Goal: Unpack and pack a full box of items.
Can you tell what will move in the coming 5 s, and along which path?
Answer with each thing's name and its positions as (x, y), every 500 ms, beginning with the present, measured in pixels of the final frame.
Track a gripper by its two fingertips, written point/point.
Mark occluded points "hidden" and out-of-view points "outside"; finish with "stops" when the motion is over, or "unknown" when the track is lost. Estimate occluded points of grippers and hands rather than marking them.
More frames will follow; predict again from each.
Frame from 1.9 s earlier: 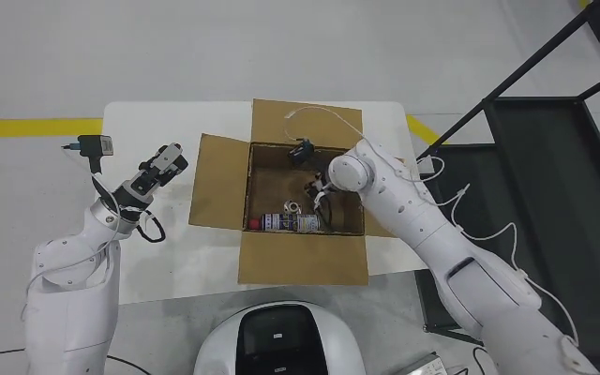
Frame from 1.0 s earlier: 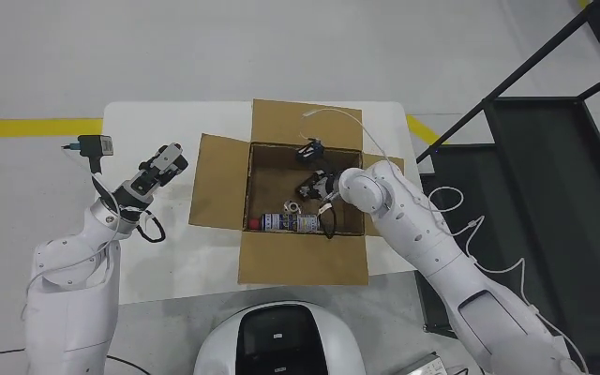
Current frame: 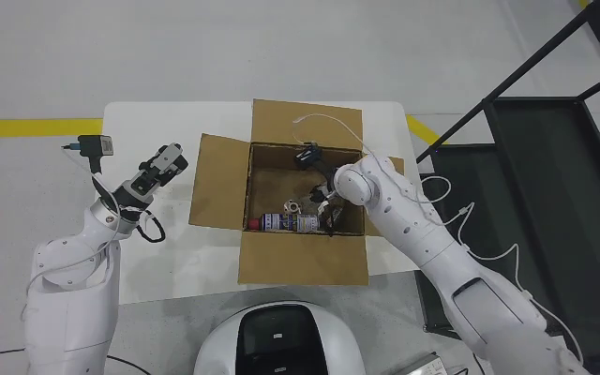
round metal flange: (292, 208) (292, 208) (292, 208) (292, 208) (292, 208) (293, 207) (294, 202) (298, 194) (322, 182) (337, 177) (341, 174)
robot's left gripper: (183, 149)/(177, 148) (183, 149)/(177, 148) (177, 150)/(175, 149) (147, 142)/(142, 139) (132, 141)/(124, 136) (132, 141)/(124, 136) (132, 141)/(124, 136) (142, 151)/(138, 141) (179, 179)/(178, 159) (205, 179)/(207, 163) (216, 167)/(216, 166)
robot's right gripper: (300, 204)/(336, 177) (296, 211)/(330, 187) (281, 211)/(314, 190) (279, 211)/(303, 196) (281, 211)/(298, 200) (286, 208)/(294, 204) (289, 196)/(292, 195) (290, 192)/(293, 190) (317, 182)/(320, 179) (333, 177)/(336, 174) (336, 175)/(339, 172)

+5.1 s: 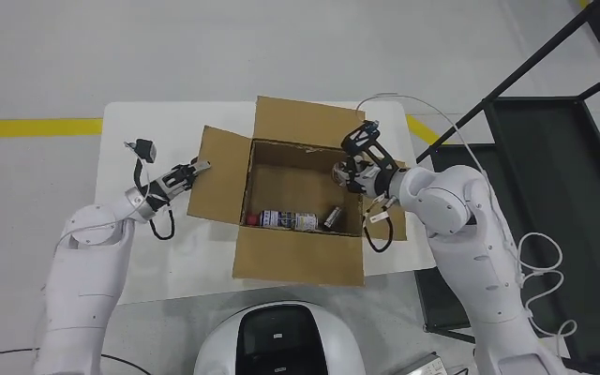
open cardboard box: (302, 189) (284, 188) (269, 187) stops
spray can with red cap: (283, 220) (267, 220) (254, 220) stops
round metal flange: (341, 173) (351, 168) (361, 164) (372, 165) (383, 166) (393, 181) (397, 184) stops
dark metal cylinder: (333, 217) (317, 215) (305, 214) stops
robot's left gripper: (211, 161)/(211, 161) (172, 164)/(171, 164) (117, 155)/(111, 140) (109, 156)/(100, 138) stops
robot's right gripper: (336, 173)/(339, 171) (336, 167)/(339, 164) (361, 162)/(364, 160) (362, 162)/(366, 161) (390, 161)/(394, 160) (387, 177)/(390, 177) (394, 183)/(397, 183) (386, 167)/(417, 174) (374, 149)/(413, 145) (373, 149)/(412, 144) (354, 140)/(390, 119)

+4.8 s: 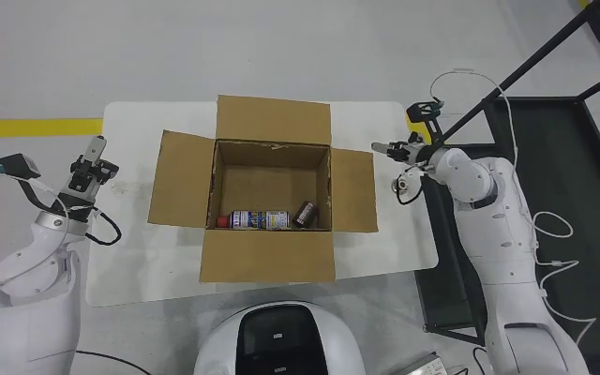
robot's right gripper: (370, 146)/(409, 139) (319, 168)/(343, 125) (307, 181)/(327, 133) (298, 212)/(295, 157) (303, 214)/(291, 163) (308, 217)/(288, 169) (312, 219)/(287, 177) (311, 221)/(287, 180) (309, 218)/(285, 181) (293, 195)/(292, 194) (298, 208)/(284, 180)

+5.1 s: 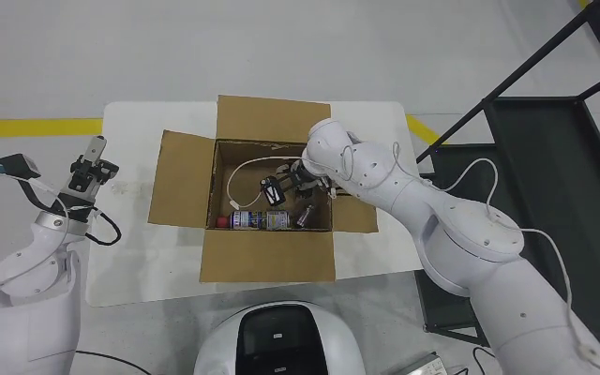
robot's right gripper: (299, 206)/(282, 171) (309, 215)/(288, 173) (305, 213)/(289, 167) (287, 214)/(282, 166) (277, 217)/(279, 169) (276, 217)/(279, 170) (284, 224)/(290, 179) (300, 229)/(306, 185) (301, 232)/(307, 189) (300, 229)/(305, 199) (298, 200)/(298, 200)

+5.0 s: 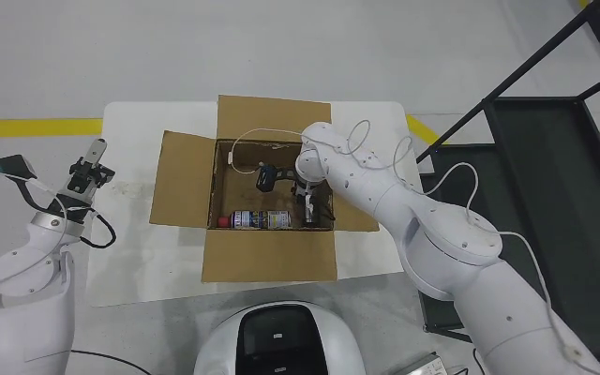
robot's right gripper: (298, 200)/(298, 200) (296, 220)/(303, 186) (298, 229)/(309, 187) (301, 236)/(313, 195) (305, 224)/(310, 204) (300, 205)/(303, 193) (295, 197)/(298, 187) (268, 204)/(298, 175) (265, 202)/(296, 173) (255, 195)/(297, 179) (273, 203)/(318, 194)

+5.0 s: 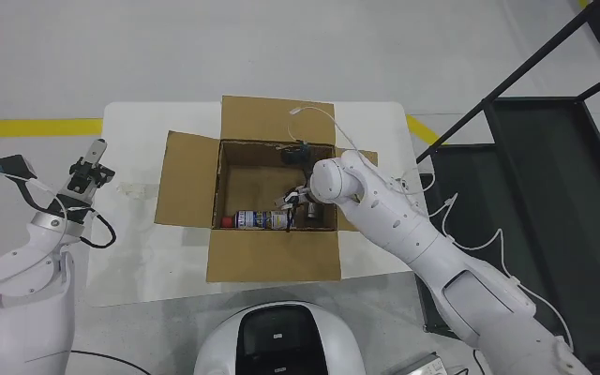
dark metal cylinder: (313, 207) (313, 207) (312, 207) (311, 207) (309, 207) (305, 203) (298, 195) (301, 188) (309, 182) (318, 176) (345, 163)
robot's right gripper: (273, 203)/(318, 194) (275, 201)/(320, 193) (274, 199)/(320, 198) (277, 201)/(323, 202) (279, 200)/(320, 201) (288, 202)/(309, 203) (283, 192)/(299, 192) (288, 175)/(304, 175) (307, 163)/(321, 163) (307, 165)/(320, 165) (332, 156)/(343, 152)

